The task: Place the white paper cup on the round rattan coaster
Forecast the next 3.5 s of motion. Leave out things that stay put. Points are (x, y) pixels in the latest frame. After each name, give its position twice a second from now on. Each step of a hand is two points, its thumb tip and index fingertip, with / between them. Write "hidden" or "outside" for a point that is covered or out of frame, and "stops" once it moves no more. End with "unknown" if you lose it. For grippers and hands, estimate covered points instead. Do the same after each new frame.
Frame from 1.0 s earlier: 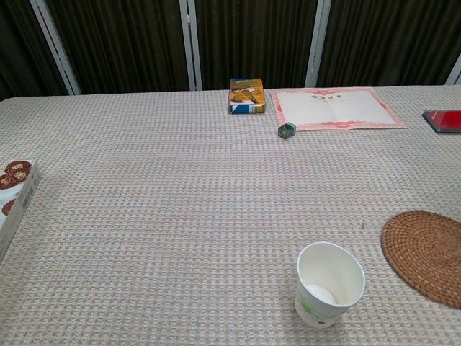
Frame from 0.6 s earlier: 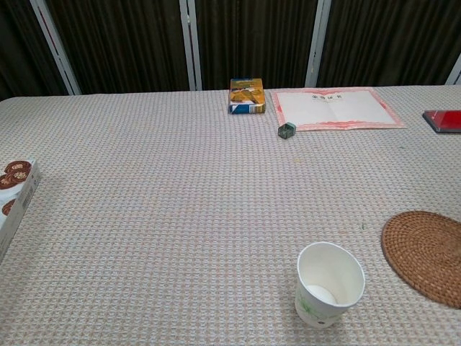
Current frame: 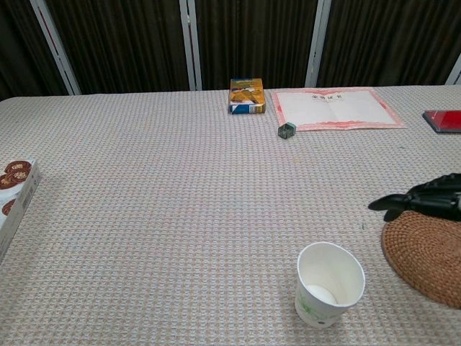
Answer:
white paper cup: (328, 284) (328, 284) (338, 295) (353, 263) (426, 211) (448, 229) (444, 229) (444, 229)
five-fingered robot hand: (460, 285)/(369, 207) (399, 323)/(297, 234) (352, 327)/(275, 262) (362, 291)/(295, 234) (435, 233)/(375, 179) (460, 247)/(405, 192) (460, 241)/(399, 175) outside

